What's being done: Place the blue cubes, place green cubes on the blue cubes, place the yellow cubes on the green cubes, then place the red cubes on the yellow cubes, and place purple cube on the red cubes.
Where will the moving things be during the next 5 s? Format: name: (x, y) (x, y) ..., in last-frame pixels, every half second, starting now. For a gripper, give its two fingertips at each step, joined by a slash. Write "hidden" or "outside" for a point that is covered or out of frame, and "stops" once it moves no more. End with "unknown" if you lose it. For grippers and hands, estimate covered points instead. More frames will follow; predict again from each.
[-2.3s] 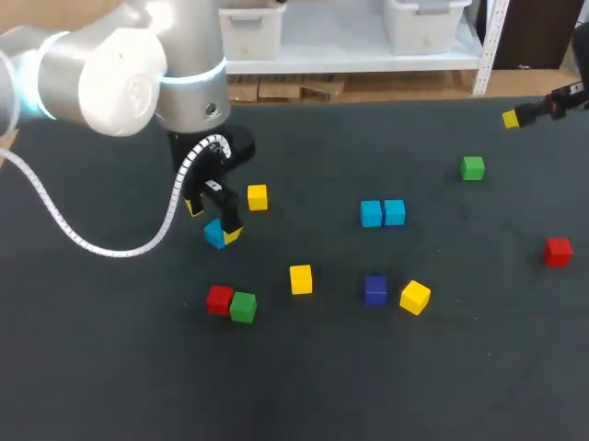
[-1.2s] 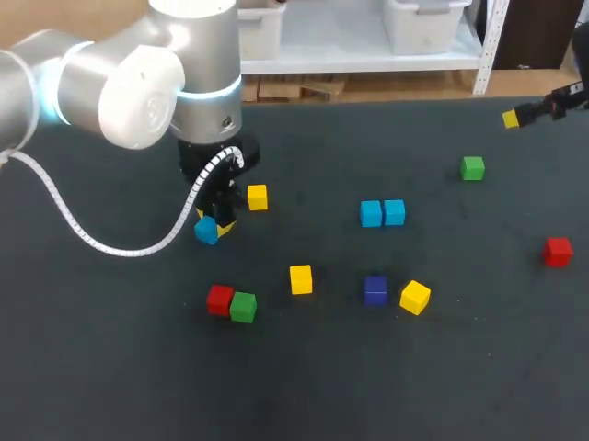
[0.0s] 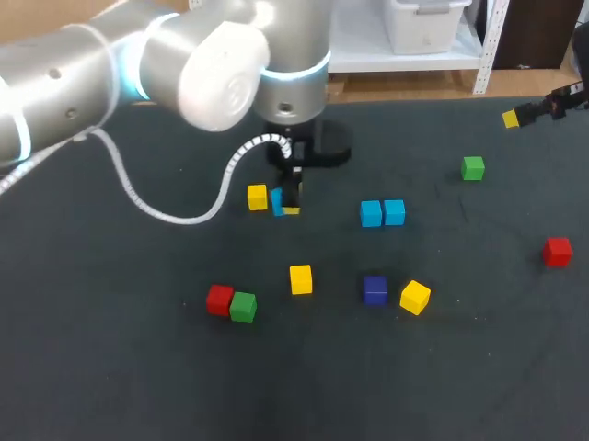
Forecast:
light blue cube: (281, 201) (314, 209) (318, 214) (318, 214) (317, 211) (326, 215) (339, 214) (346, 214) stops
robot's left gripper: (292, 196)/(291, 209) (327, 204)/(324, 217) (317, 185)/(318, 214) (304, 188)/(315, 218) (313, 198)/(318, 219) (325, 206)/(326, 219) (342, 208)/(342, 221) (348, 206)/(348, 218) stops

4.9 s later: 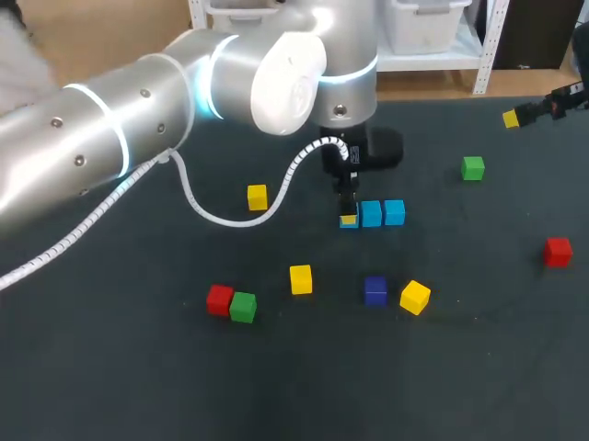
green cube: (243, 307) (243, 307) (243, 307) (243, 307) (243, 307) (243, 307) (243, 307) (243, 307) (243, 306) (245, 299) (246, 293)
robot's left gripper: (349, 208)/(350, 220) (348, 203)/(350, 227) (336, 182)/(344, 215) (309, 168)/(325, 202) (270, 186)/(276, 226) (251, 227)/(241, 276) (260, 262)/(251, 317) (259, 276)/(247, 327) (253, 279)/(241, 326) (254, 283)/(243, 327) (251, 292)/(248, 308)

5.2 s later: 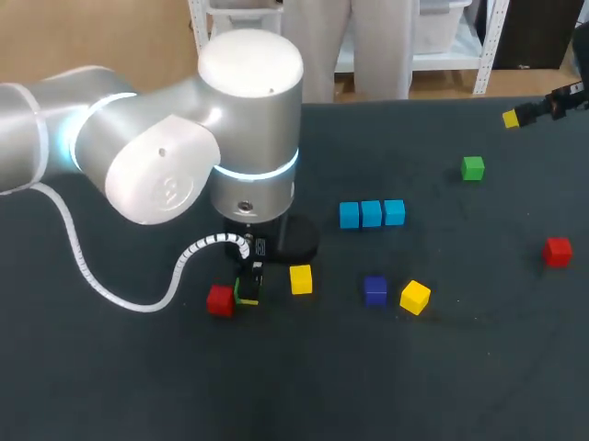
green cube: (247, 290) (264, 243) (302, 203) (334, 184) (350, 184) (359, 189) (357, 197) (355, 201) stops
robot's left gripper: (254, 283)/(251, 299) (273, 238)/(269, 253) (312, 198)/(307, 211) (342, 174)/(340, 187) (354, 183)/(354, 194) (363, 185)/(366, 197) (362, 194)/(364, 206) (361, 195)/(363, 207) (359, 184)/(364, 216) (345, 174)/(352, 209) (347, 178)/(353, 208)

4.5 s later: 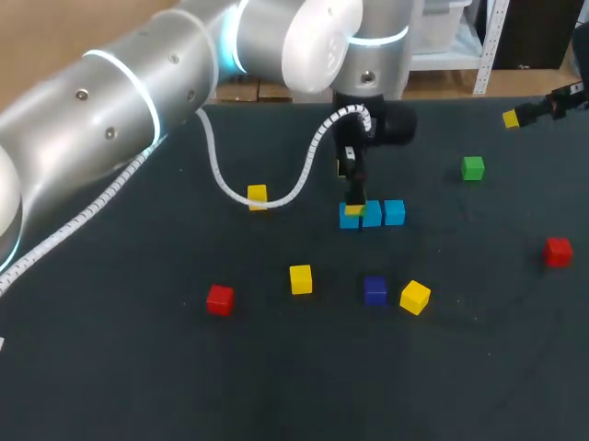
robot's left gripper: (345, 174)/(352, 209) (347, 178)/(353, 208) (349, 188)/(352, 205) (350, 190)/(352, 201) (351, 178)/(357, 208) (319, 135)/(335, 168) (271, 122)/(298, 156) (205, 111)/(245, 142) (155, 93)/(203, 121) (166, 68)/(215, 92) (170, 63)/(218, 86)

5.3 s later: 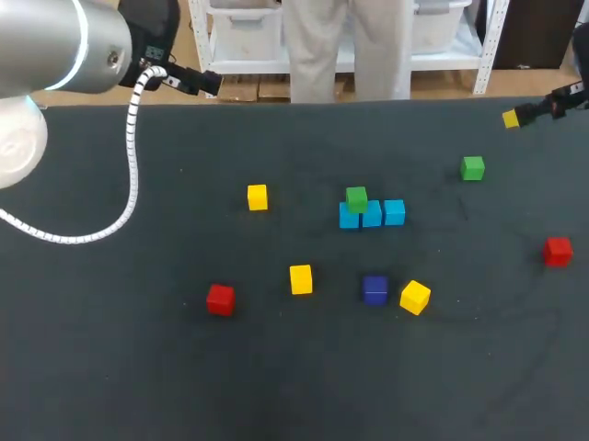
green cube: (472, 168) (472, 168) (472, 168) (472, 168) (472, 168) (474, 167) (475, 165) (473, 165) (456, 173) (438, 183) (420, 199)
robot's right gripper: (508, 122)/(545, 109) (499, 134)/(533, 119) (492, 154)/(513, 119) (477, 166)/(475, 124) (484, 181)/(469, 143) (482, 181)/(470, 152) (480, 179)/(472, 159) (483, 164)/(480, 153) (477, 166)/(476, 155) (445, 187)/(446, 175) (422, 204)/(420, 190)

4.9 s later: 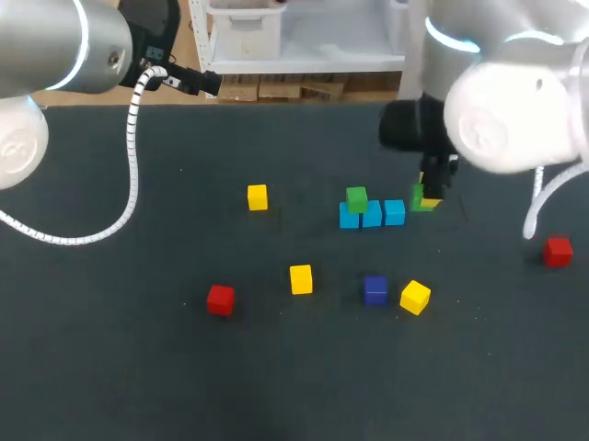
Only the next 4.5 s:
green cube: (422, 198) (410, 204) (395, 197) (390, 203) stops
robot's right gripper: (429, 203)/(427, 189) (416, 209)/(412, 194) (403, 202)/(398, 188) (397, 207)/(393, 195) (395, 207)/(391, 196) stops

